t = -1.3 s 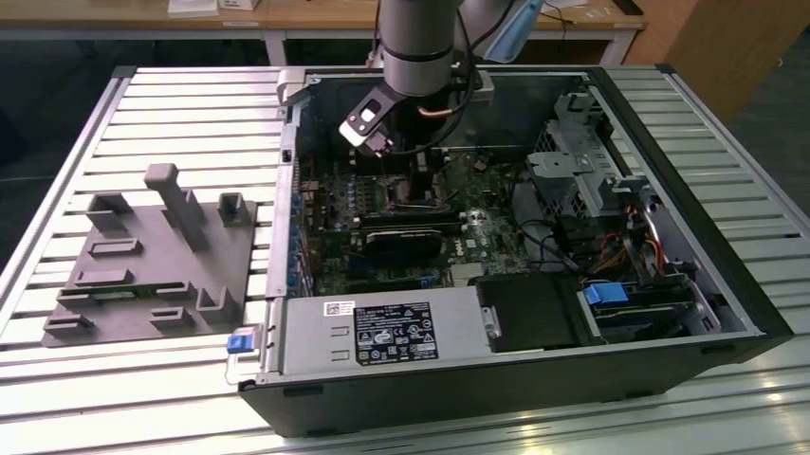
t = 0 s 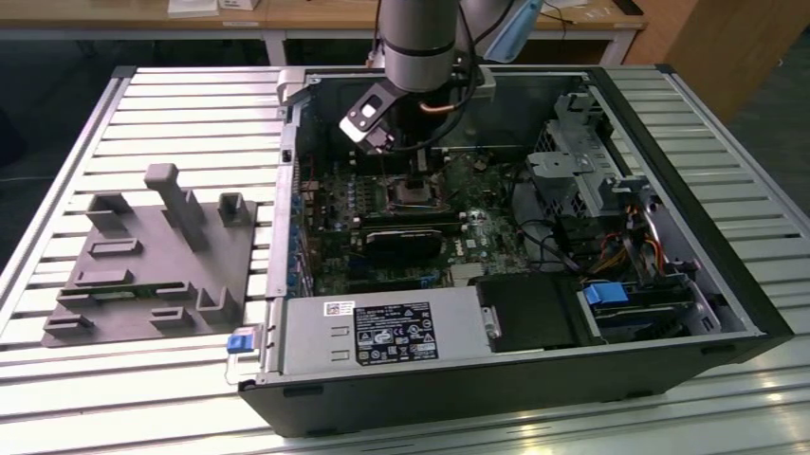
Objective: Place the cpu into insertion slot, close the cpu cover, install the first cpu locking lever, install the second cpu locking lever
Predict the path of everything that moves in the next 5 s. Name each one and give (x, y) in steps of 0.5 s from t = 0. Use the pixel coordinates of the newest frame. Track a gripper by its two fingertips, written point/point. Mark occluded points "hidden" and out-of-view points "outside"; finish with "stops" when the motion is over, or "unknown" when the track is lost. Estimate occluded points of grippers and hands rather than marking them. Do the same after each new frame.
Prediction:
gripper: (415, 194)/(415, 193) (415, 193)/(415, 192) (415, 192)/(415, 191) (415, 192)/(415, 191) (415, 190)/(415, 189) (415, 186)/(415, 185) (416, 181)/(416, 180) (417, 173)/(417, 172) stops

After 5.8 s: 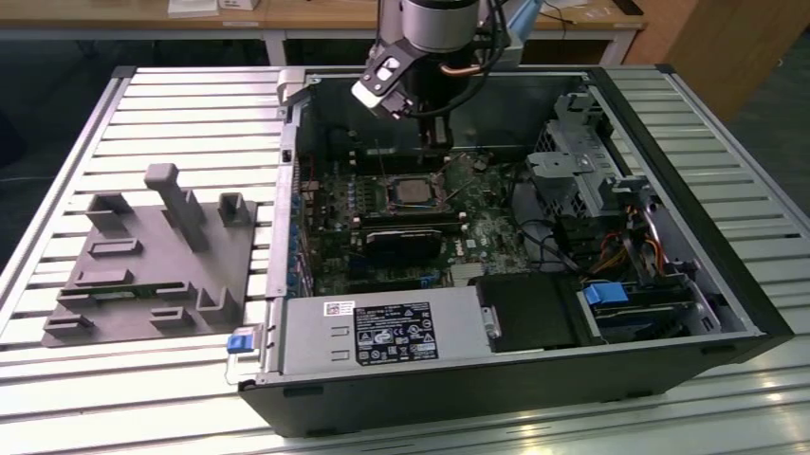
gripper: (428, 174)/(428, 173) (435, 174)/(435, 172) (441, 173)/(440, 172) (447, 173)/(446, 172) (452, 172)/(452, 171) (456, 172)/(455, 171) (458, 172)/(458, 170) (463, 170)/(462, 169) (468, 169)/(468, 168) (472, 168)/(472, 167) (476, 167)/(475, 166)

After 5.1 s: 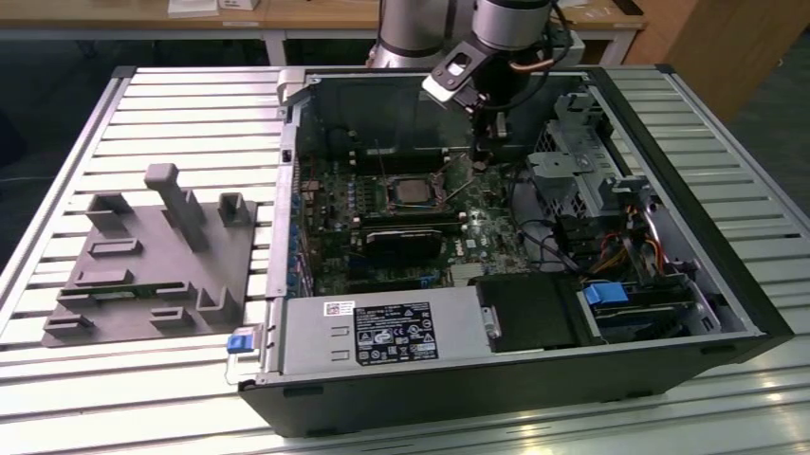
metal cpu locking lever: (458, 191) (458, 191) (458, 191) (455, 189) (451, 187) (447, 184) (442, 182) (426, 195) (421, 200) stops
gripper: (476, 167)/(476, 166) (480, 167)/(480, 166) (481, 170)/(480, 168) (479, 172)/(479, 171) (471, 172)/(471, 171) (458, 173)/(458, 172) (452, 174)/(451, 173) (447, 175)/(446, 174) (442, 179)/(442, 178) (433, 181)/(433, 180) (429, 182)/(429, 181)

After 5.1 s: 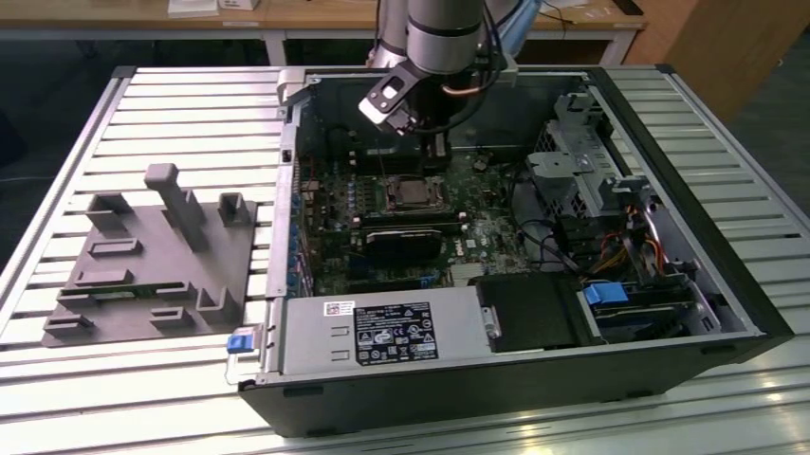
gripper: (428, 182)/(428, 181) (418, 185)/(417, 184) (412, 188)/(412, 187) (408, 191)/(408, 190) (403, 194)/(402, 192) stops

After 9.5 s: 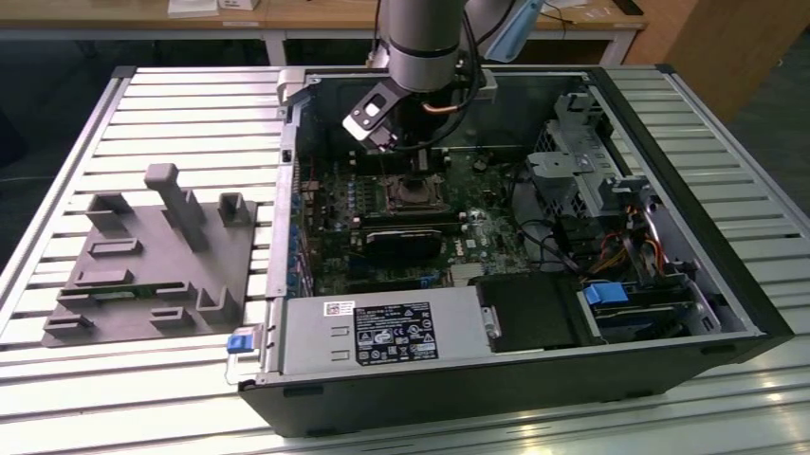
gripper: (414, 193)/(414, 192) (414, 192)/(414, 191) (414, 190)/(414, 189) (414, 188)/(414, 187) (415, 182)/(415, 181) (416, 174)/(416, 173) (417, 166)/(417, 165) stops

